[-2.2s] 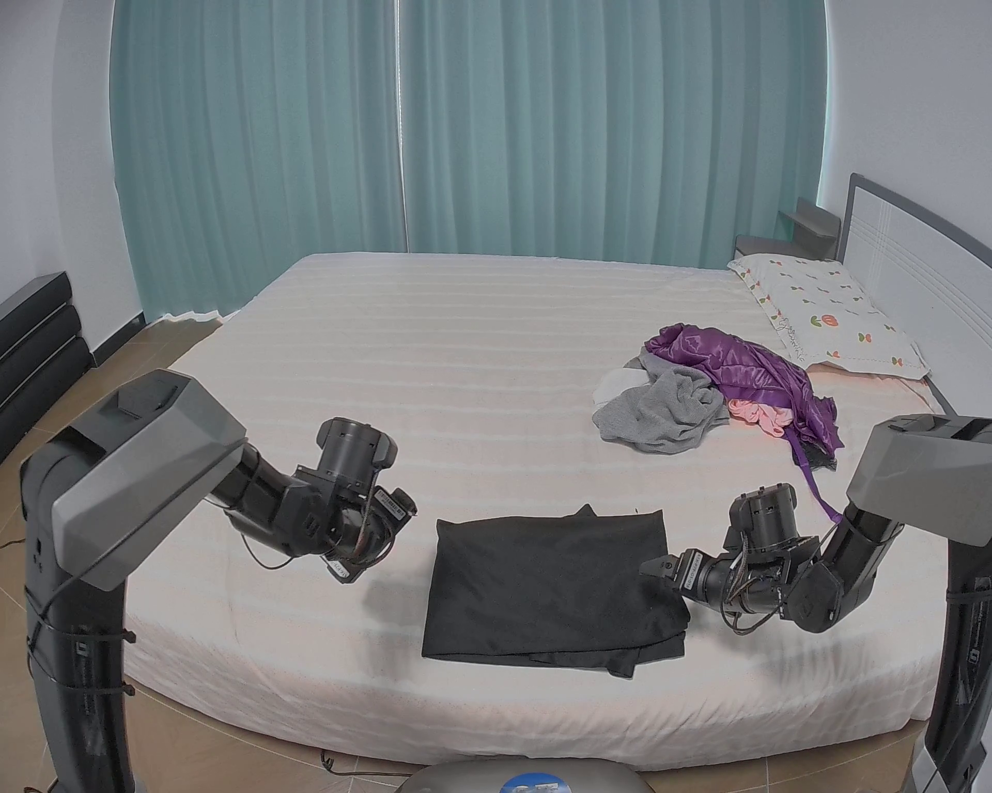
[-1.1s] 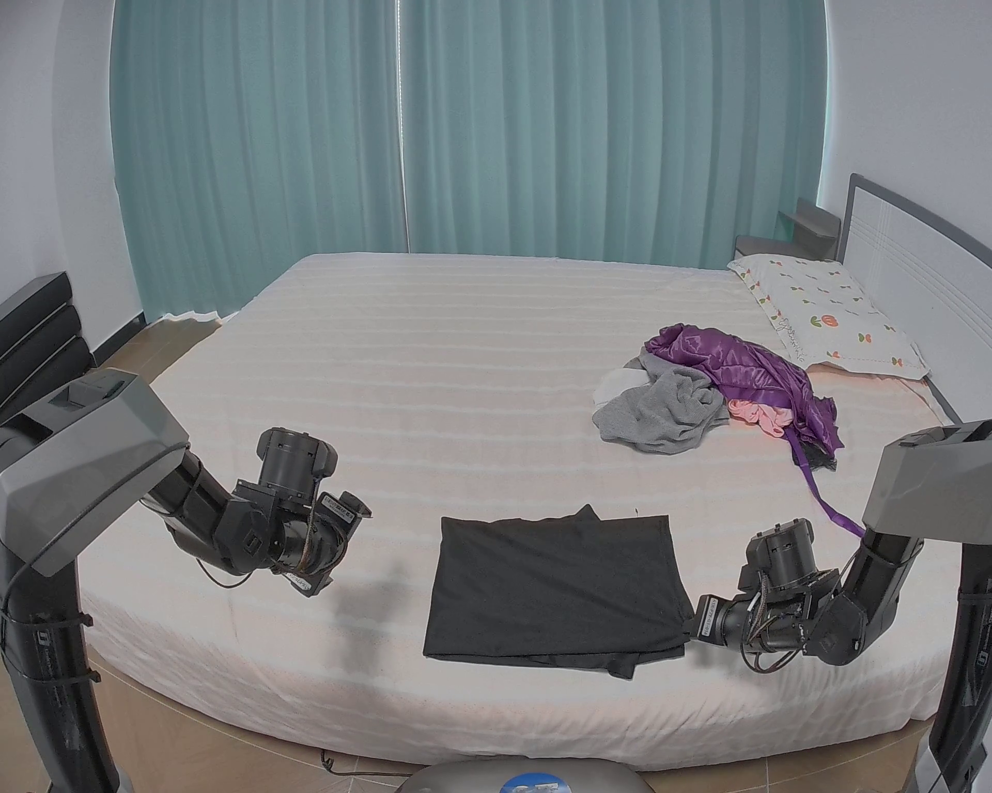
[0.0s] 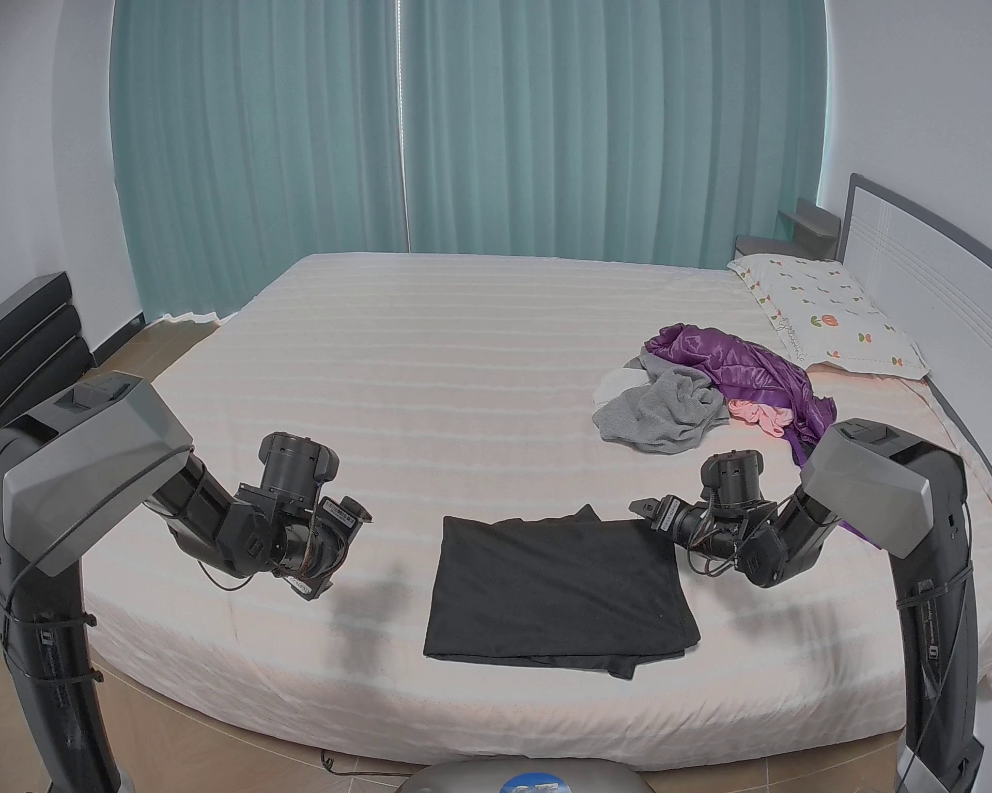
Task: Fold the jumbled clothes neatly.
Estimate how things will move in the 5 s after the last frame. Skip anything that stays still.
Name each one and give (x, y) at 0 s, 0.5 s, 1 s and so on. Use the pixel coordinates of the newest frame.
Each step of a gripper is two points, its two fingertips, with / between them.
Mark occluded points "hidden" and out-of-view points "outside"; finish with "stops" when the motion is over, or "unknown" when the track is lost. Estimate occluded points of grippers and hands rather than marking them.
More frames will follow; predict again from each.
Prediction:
black folded garment: (560, 592) (560, 592) (563, 590) (564, 591) (563, 591) (554, 593) (539, 596) stops
robot's left gripper: (330, 579)/(367, 519) (331, 582)/(369, 522) (332, 583)/(369, 523) (335, 585)/(375, 525) (340, 586)/(382, 528) (354, 587)/(399, 529) (361, 596)/(414, 546) (381, 588)/(444, 556) (399, 585)/(460, 557) (427, 575)/(430, 573) (415, 572)/(418, 570)
robot's right gripper: (635, 507)/(682, 534) (665, 511)/(667, 513) (675, 504)/(678, 505) (661, 492)/(701, 526) (696, 514)/(730, 558) (703, 528)/(734, 575) (700, 536)/(731, 582) (698, 538)/(729, 584) stops

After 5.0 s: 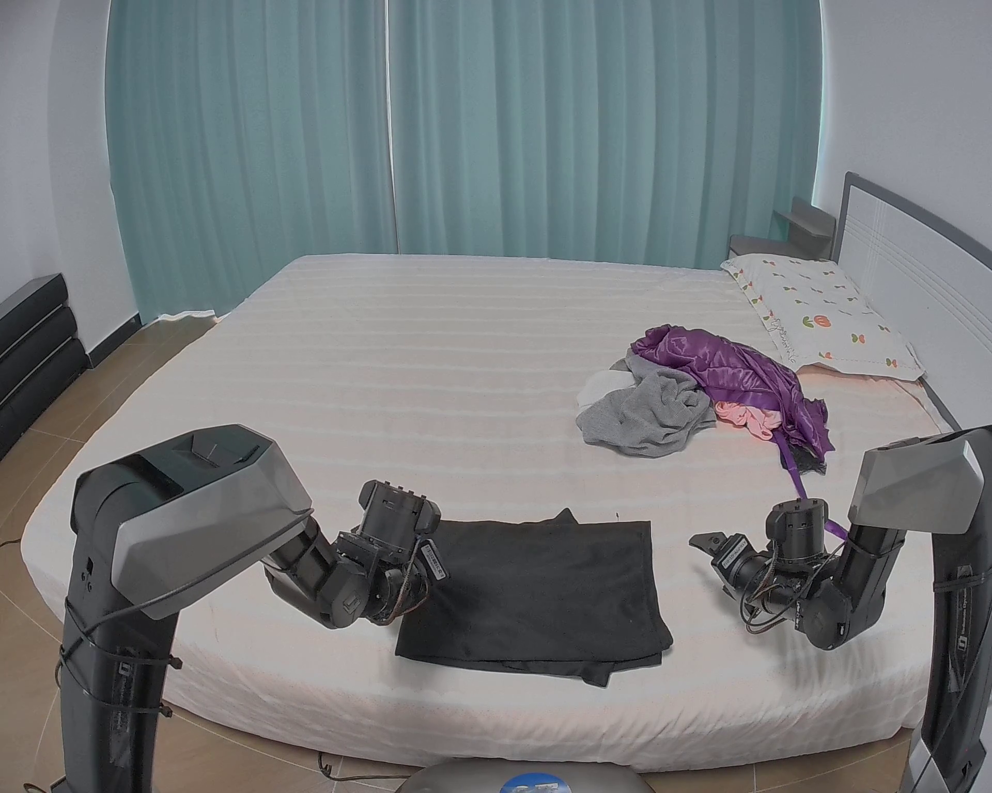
black folded garment: (533, 596) (530, 595) (525, 595) (521, 594) (519, 593) stops
robot's left gripper: (415, 572)/(418, 570) (411, 571)/(415, 569) (400, 566)/(404, 564) (392, 566)/(396, 564) (385, 562)/(388, 560) (384, 561)/(387, 559) (387, 566)/(390, 564) (370, 578)/(407, 555) (352, 583)/(408, 545) (334, 577)/(388, 534) (288, 526)/(342, 473)
robot's right gripper: (694, 542)/(726, 587) (694, 542)/(726, 587) (694, 542)/(726, 587) (694, 540)/(726, 585) (688, 537)/(720, 582) (652, 541)/(688, 583) (644, 547)/(681, 589) (643, 549)/(681, 590) (644, 550)/(682, 591) (660, 546)/(695, 591) (733, 488)/(765, 538)

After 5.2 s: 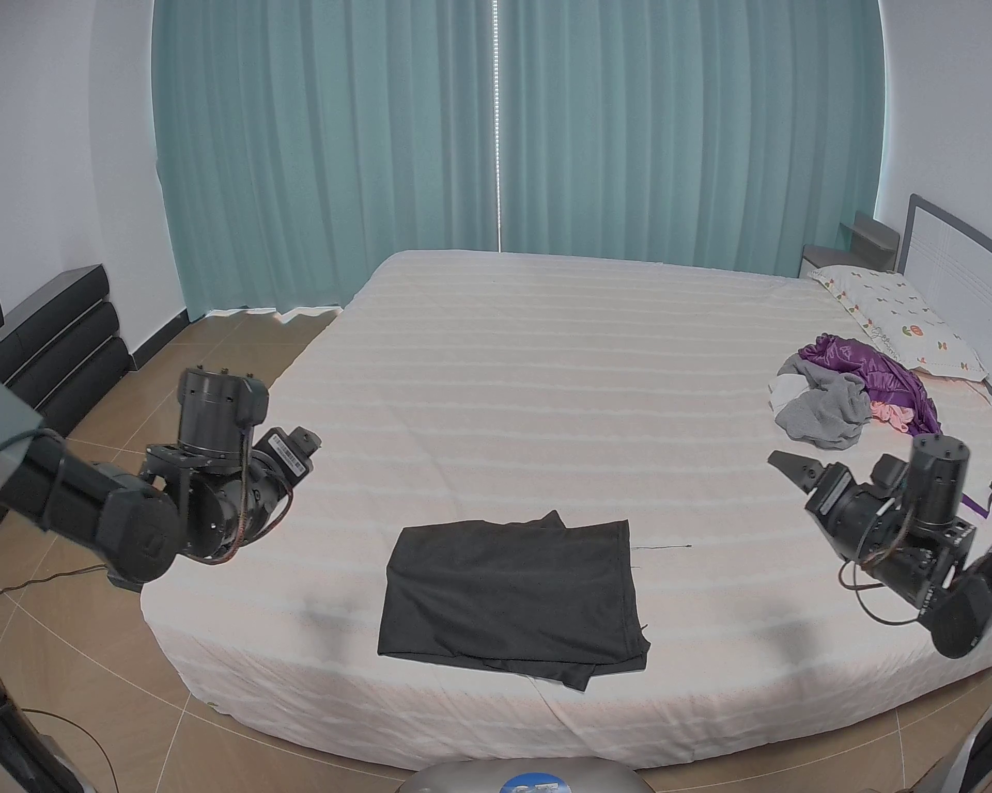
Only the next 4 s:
robot's left gripper: (256, 500)/(314, 442) (144, 455)/(210, 394) outside/(21, 457) outside outside outside/(30, 615) (30, 647)/(97, 675) (36, 650)/(97, 673) (10, 649)/(72, 663)
robot's right gripper: (774, 460)/(808, 508) (883, 500)/(918, 523) (944, 580)/(974, 568) (960, 653)/outside outside (954, 644)/outside (930, 669)/(983, 635) stops

